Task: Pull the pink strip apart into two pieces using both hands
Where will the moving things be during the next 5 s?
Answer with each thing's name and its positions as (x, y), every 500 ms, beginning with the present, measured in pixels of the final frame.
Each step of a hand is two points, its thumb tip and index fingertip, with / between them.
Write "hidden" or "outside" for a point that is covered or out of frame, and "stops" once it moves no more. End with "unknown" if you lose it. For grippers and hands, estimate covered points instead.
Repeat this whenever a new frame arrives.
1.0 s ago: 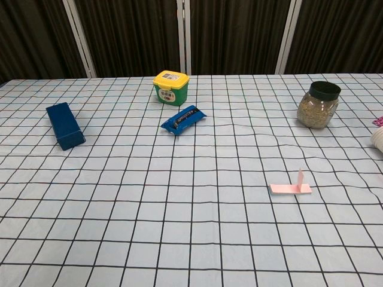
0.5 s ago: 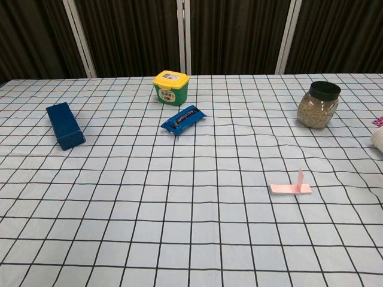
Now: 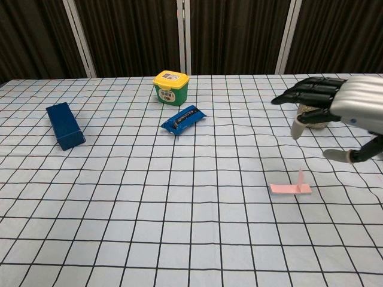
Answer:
pink sticky note pad: (291, 189) (291, 189) (291, 189) (291, 189) (291, 189) (285, 182) (273, 165) (234, 133) (208, 119) (201, 117) (198, 113)
thin pink paper strip: (293, 185) (293, 185) (293, 185) (293, 185) (295, 186) (289, 178) (275, 157) (234, 121) (207, 106) (201, 102) (199, 98)
left robot hand: outside outside outside outside outside outside outside (19, 145)/(41, 105) (80, 140)/(96, 110) (146, 143)/(152, 119) (178, 141)/(178, 120)
right robot hand: (324, 154)/(294, 138) (302, 174)/(274, 166) (316, 177)/(289, 171) (314, 179)/(294, 175) (310, 178)/(304, 176) (301, 165)/(299, 165) (282, 140)/(280, 138) (239, 101)/(237, 98) (211, 85)/(210, 81) (206, 81)/(204, 77) (205, 76)/(204, 72)

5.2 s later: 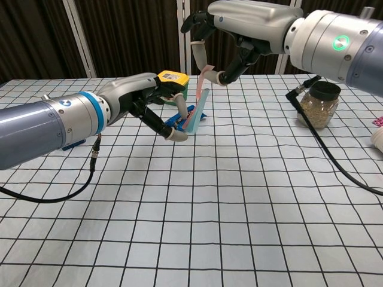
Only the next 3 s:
pink sticky note pad: (196, 112) (196, 110) (195, 110) (191, 113) (162, 122) (148, 149) (150, 164)
thin pink paper strip: (198, 96) (197, 94) (198, 92) (203, 83) (239, 70) (281, 115) (294, 160)
left robot hand: (187, 138)/(185, 118) (190, 127)/(187, 120) (189, 125)/(186, 119) (184, 126)/(181, 121) (154, 133)/(152, 128) (123, 144)/(126, 108) (69, 128)/(75, 62)
right robot hand: (204, 74)/(203, 70) (203, 75)/(202, 71) (204, 75)/(203, 71) (210, 69)/(208, 64) (247, 62)/(245, 57) (298, 94)/(275, 66) outside

